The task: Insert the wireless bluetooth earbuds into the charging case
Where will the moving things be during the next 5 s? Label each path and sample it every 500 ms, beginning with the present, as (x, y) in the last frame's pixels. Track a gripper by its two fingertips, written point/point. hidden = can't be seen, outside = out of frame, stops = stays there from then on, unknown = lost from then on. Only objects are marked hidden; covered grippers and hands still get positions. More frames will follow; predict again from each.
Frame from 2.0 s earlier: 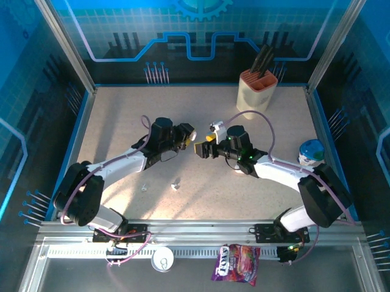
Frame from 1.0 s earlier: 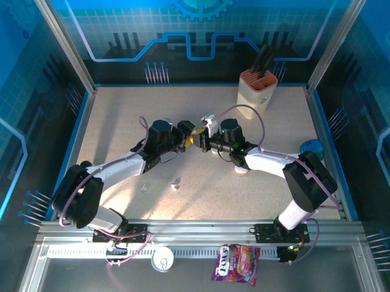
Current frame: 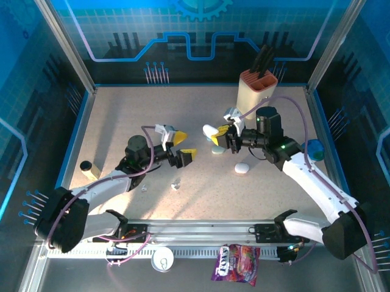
white earbud charging case: (210, 131) (204, 145) (203, 150) (203, 151) (204, 151) (191, 139) (165, 119) (151, 110) (135, 102) (127, 99) (129, 100)
robot's left gripper: (188, 136)/(197, 150) (204, 153)/(203, 168) (206, 153)/(205, 161) (207, 155)/(206, 159) (207, 155)/(206, 159) (194, 142)/(195, 145) (170, 123)/(173, 125) (155, 114)/(159, 115) (139, 106)/(142, 106) (132, 103)/(135, 102) (134, 105)/(137, 104)
robot's right gripper: (213, 136)/(215, 134) (208, 149)/(208, 146) (207, 154)/(207, 151) (207, 156)/(207, 153) (208, 139)/(213, 129) (216, 135)/(225, 129) (192, 165)/(199, 158) (166, 176)/(171, 170) (141, 179)/(144, 172) (133, 191)/(135, 183) (141, 191)/(142, 186)

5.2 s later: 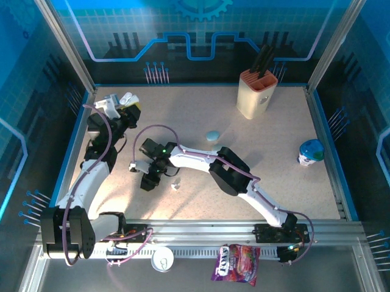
white earbud charging case: (129, 100) (130, 100) (131, 100) (131, 101) (131, 101) (132, 101) (132, 101) (132, 101) (132, 101) (132, 101) (144, 108)
robot's right gripper: (143, 190)/(144, 187) (145, 186)/(145, 185) (159, 177)/(160, 175) (168, 170)/(172, 164) (156, 178)/(159, 171) (159, 179)/(161, 175) (165, 182)/(167, 177) (166, 176)/(170, 172) (167, 181)/(169, 178) (167, 181)/(169, 178) (173, 171)/(175, 170)

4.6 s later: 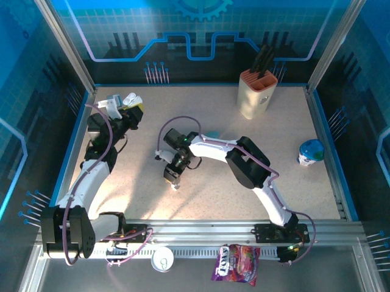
white earbud charging case: (132, 101) (147, 109) (169, 122) (185, 135) (188, 140) (188, 139) (182, 129) (174, 118) (165, 112) stops
white wireless earbud: hidden (180, 149) (185, 139) (190, 134) (191, 137) (191, 139) (185, 128) (177, 117) (168, 110) stops
robot's left gripper: (137, 105)/(140, 105) (143, 108)/(146, 108) (175, 126)/(177, 128) (190, 142)/(191, 146) (190, 144)/(191, 148) (190, 144)/(191, 147) (189, 136)/(190, 140) (177, 121)/(179, 124) (169, 115)/(171, 117) stops
robot's right gripper: (168, 181)/(169, 179) (175, 167)/(176, 165) (189, 136)/(190, 134) (192, 135)/(193, 133) (194, 136)/(195, 134) (194, 139)/(195, 135) (206, 137)/(212, 127) (194, 166)/(201, 161) (168, 179)/(172, 175) (169, 187)/(173, 184) (171, 188)/(175, 185)

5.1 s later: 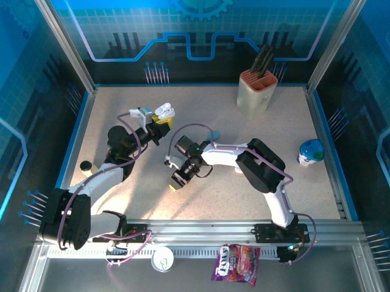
white earbud charging case: (165, 111) (165, 111) (169, 116) (176, 123) (185, 137) (187, 139) (188, 139) (189, 140) (191, 143) (192, 146) (194, 147)
white wireless earbud: (168, 110) (168, 110) (172, 115) (179, 122) hidden hidden hidden (192, 139) (195, 142) hidden hidden
white wireless earbud: hidden (175, 190) (187, 167) (196, 139) (186, 137) (185, 139) (185, 140) (186, 141) (188, 142) hidden hidden
robot's left gripper: (169, 115)/(171, 118) (169, 115)/(171, 118) (170, 118)/(173, 120) (178, 126)/(181, 129) (188, 140)/(190, 144) (190, 146)/(191, 149) (191, 144)/(192, 147) (191, 143)/(192, 147) (193, 147)/(194, 150) (192, 146)/(193, 150) (197, 150)/(197, 153)
robot's right gripper: (173, 188)/(176, 184) (175, 188)/(177, 186) (186, 170)/(187, 168) (202, 135)/(203, 134) (187, 135)/(188, 133) (186, 139)/(188, 136) (184, 143)/(187, 138) (193, 136)/(201, 127) (195, 129)/(202, 125) (196, 141)/(202, 136) (203, 154)/(207, 143)

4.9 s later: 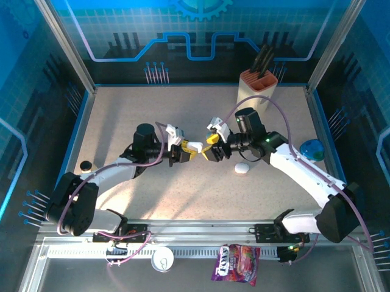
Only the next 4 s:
white earbud charging case: (194, 147) (194, 148) (195, 149) (199, 154) (202, 159) stops
robot's left gripper: (196, 149)/(197, 152) (198, 152)/(198, 155) (196, 142)/(199, 159) (187, 137)/(196, 156) (184, 145)/(192, 165) (182, 147)/(190, 166) (179, 145)/(189, 163) (148, 131)/(167, 142) (132, 137)/(152, 139)
robot's right gripper: (203, 152)/(208, 142) (199, 153)/(201, 148) (202, 148)/(203, 146) (219, 145)/(221, 145) (209, 160)/(211, 160) (200, 158)/(203, 158) (204, 148)/(215, 146) (238, 129)/(260, 123) (257, 143)/(278, 141)

